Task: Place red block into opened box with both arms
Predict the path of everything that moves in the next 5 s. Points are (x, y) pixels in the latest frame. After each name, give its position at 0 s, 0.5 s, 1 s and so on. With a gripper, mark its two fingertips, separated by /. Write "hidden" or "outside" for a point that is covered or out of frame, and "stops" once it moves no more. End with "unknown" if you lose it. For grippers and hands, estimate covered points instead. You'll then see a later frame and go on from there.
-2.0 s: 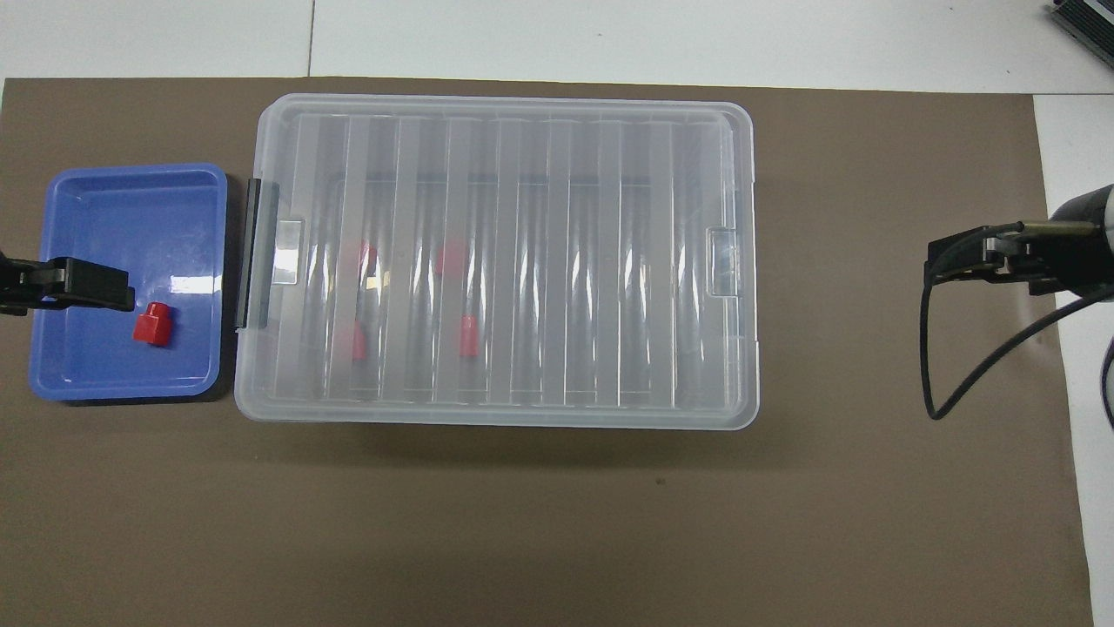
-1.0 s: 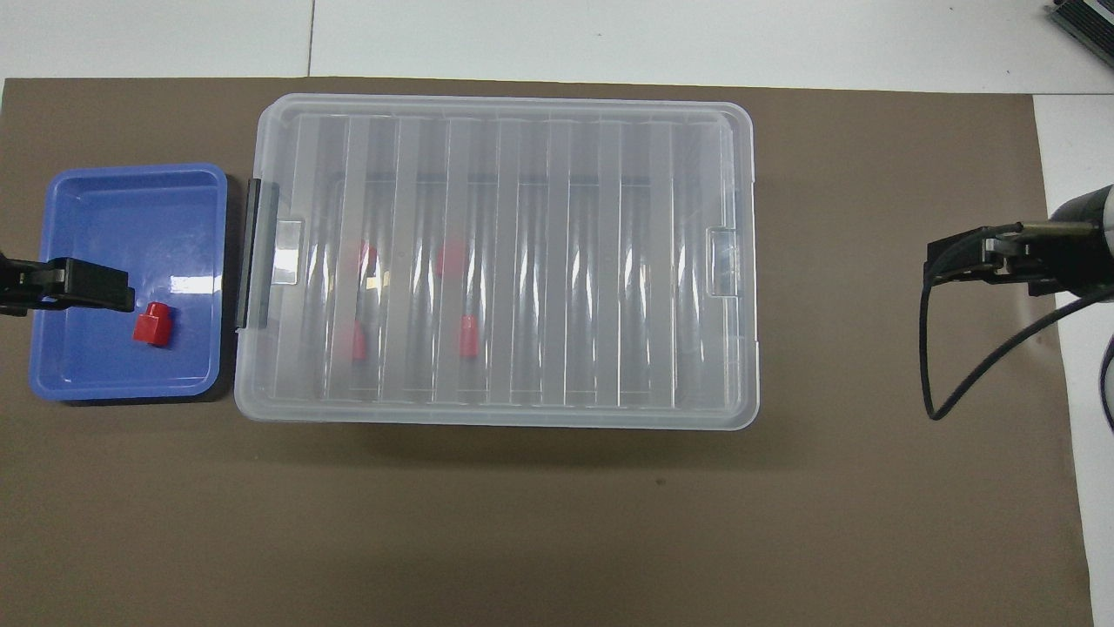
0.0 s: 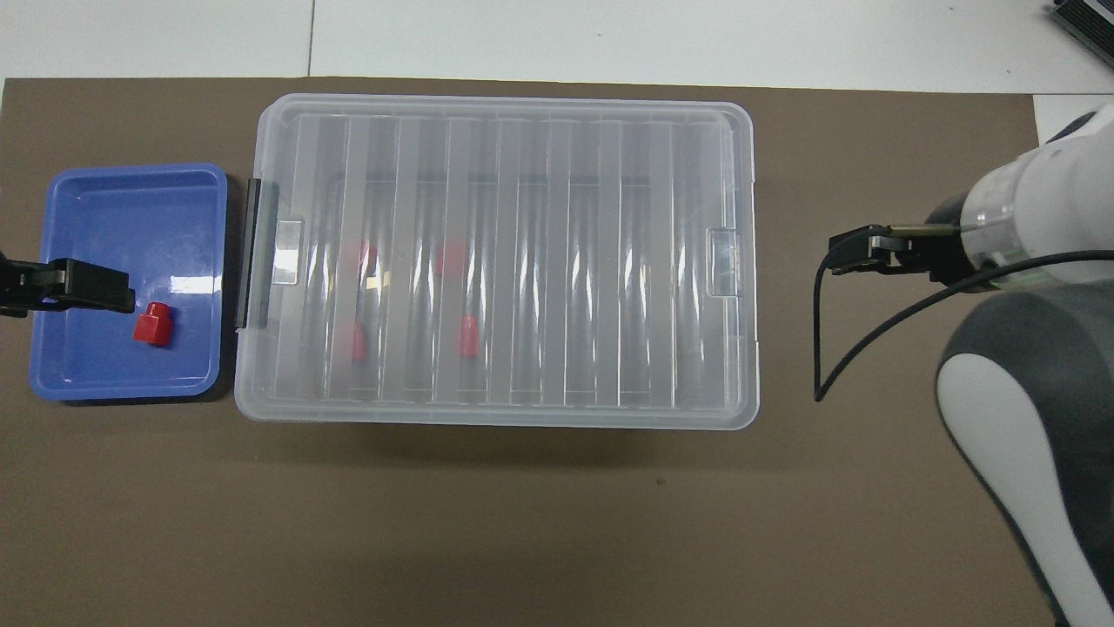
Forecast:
clear ribbed plastic lid: (501, 261) (501, 261) (501, 261) (518, 260) (557, 260) (632, 262) (676, 264) (694, 265) stops
red block: (153, 324) (153, 324) (153, 324) (153, 324) (153, 324) (153, 324) (153, 324) (151, 323) (146, 321) (154, 278) (302, 260)
robot's left gripper: (119, 298)/(18, 304) (110, 297)/(9, 305) (108, 301)/(7, 309) (78, 284)/outside (124, 290)/(54, 288) (159, 307)/(96, 304) (172, 321)/(112, 316) (165, 323)/(133, 320) (144, 312)/(121, 311) (156, 267)/(126, 274) (337, 241)/(310, 254)
robot's right gripper: (884, 263)/(799, 257) (818, 253)/(743, 250) (806, 259)/(733, 257) (825, 257)/(751, 257) (881, 246)/(809, 258) (931, 243)/(862, 267) (975, 240)/(912, 274) (991, 242)/(928, 277) (1011, 249)/(938, 278) (1032, 275)/(944, 284) (1024, 260)/(932, 260)

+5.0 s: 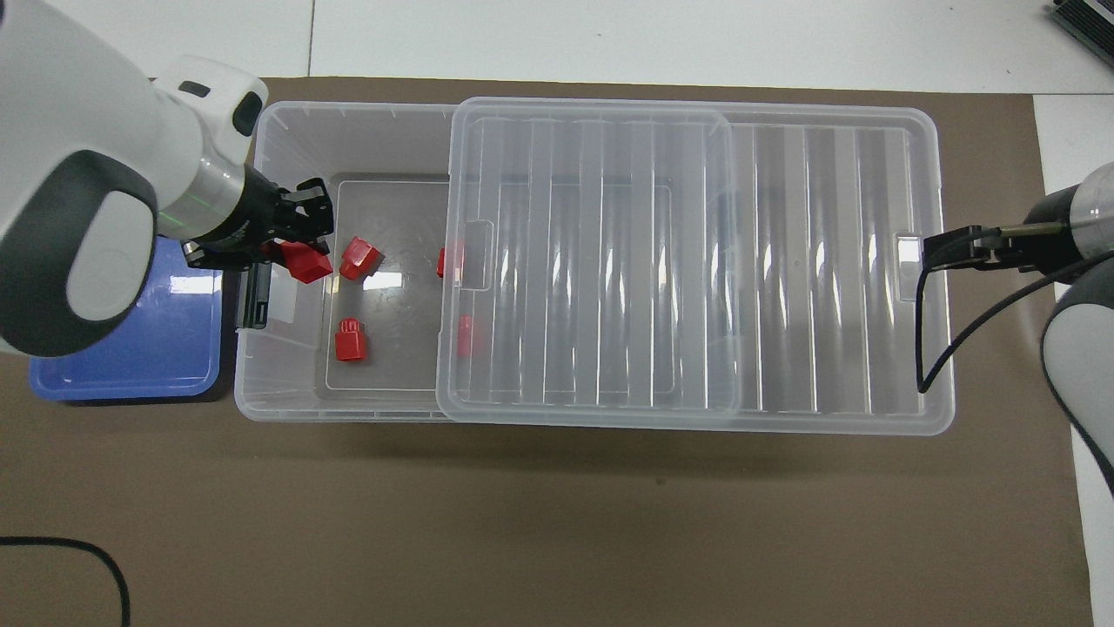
red block: (301, 260) (349, 261) (395, 294) (400, 305) stops
robot's left gripper: (336, 241)/(309, 254) (377, 254)/(354, 265) (409, 285)/(388, 293) (406, 292)/(384, 299) (405, 298)/(383, 305) (408, 299)/(380, 307) (396, 300)/(360, 311) (354, 293)/(310, 306) (196, 277)/(114, 288) (135, 294)/(40, 300) (136, 304)/(41, 310)
robot's right gripper: (1023, 260)/(932, 260) (1014, 260)/(923, 260) (1024, 264)/(931, 263) (1046, 268)/(949, 267) (1042, 269)/(945, 269) (1040, 268)/(945, 267) (1041, 256)/(947, 254) (1020, 236)/(932, 232) (1040, 228)/(986, 222) (993, 225)/(992, 225) (972, 225)/(971, 225)

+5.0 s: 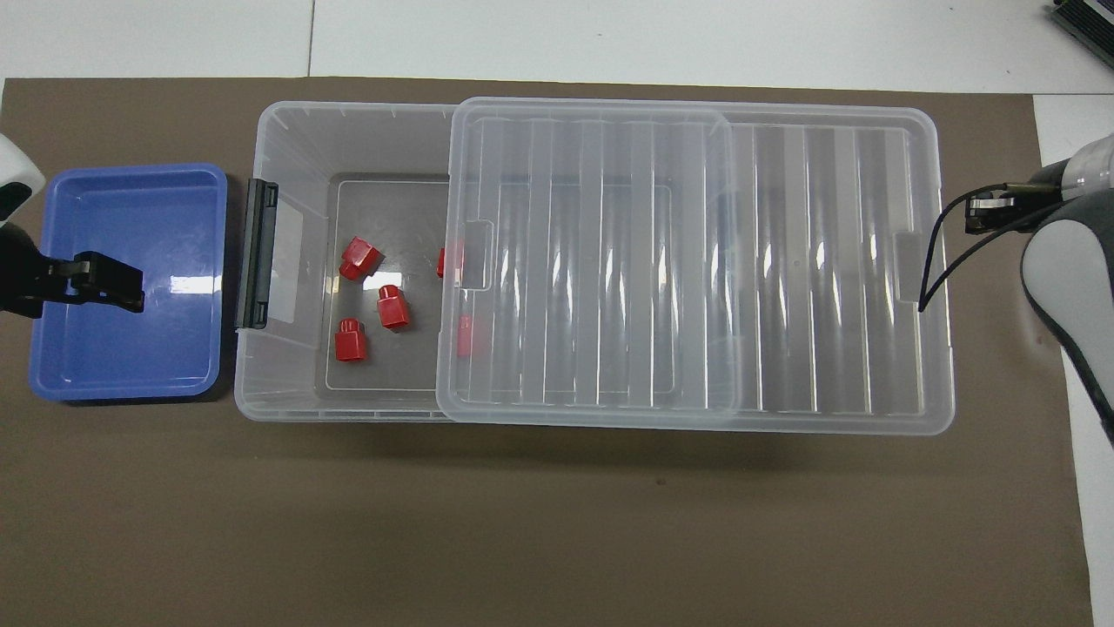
clear ribbed plastic lid: (694, 265) (694, 265) (664, 263) (602, 261) (554, 260) (531, 260) (510, 261) stops
robot's left gripper: (136, 304)/(41, 310) (154, 310)/(59, 314) (108, 293)/(8, 301) (86, 297)/outside (85, 299)/outside (95, 299)/outside (110, 263)/(12, 272) (101, 261)/(1, 269) (87, 265)/outside (102, 285)/(2, 293) (99, 296)/outside
robot's right gripper: (972, 225)/(971, 225) (957, 225)/(956, 225) (918, 223)/(917, 223) (857, 228)/(857, 228) (810, 236)/(809, 236) (785, 241)/(785, 241) (765, 247)/(764, 247) (764, 248)/(764, 248) (819, 259)/(818, 259) (914, 271)/(872, 268) (1003, 274)/(916, 265)

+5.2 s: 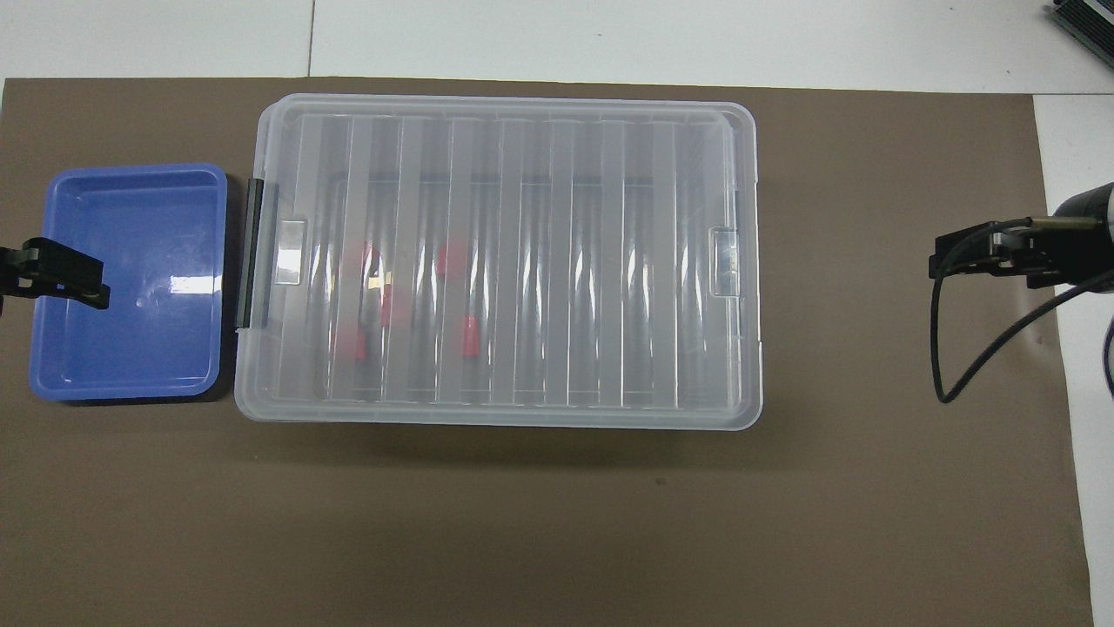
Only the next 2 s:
robot's left gripper: (96, 296)/outside (93, 281)/outside (89, 264)/outside stops
robot's right gripper: (1026, 276)/(934, 267) (1039, 297)/(944, 288) stops

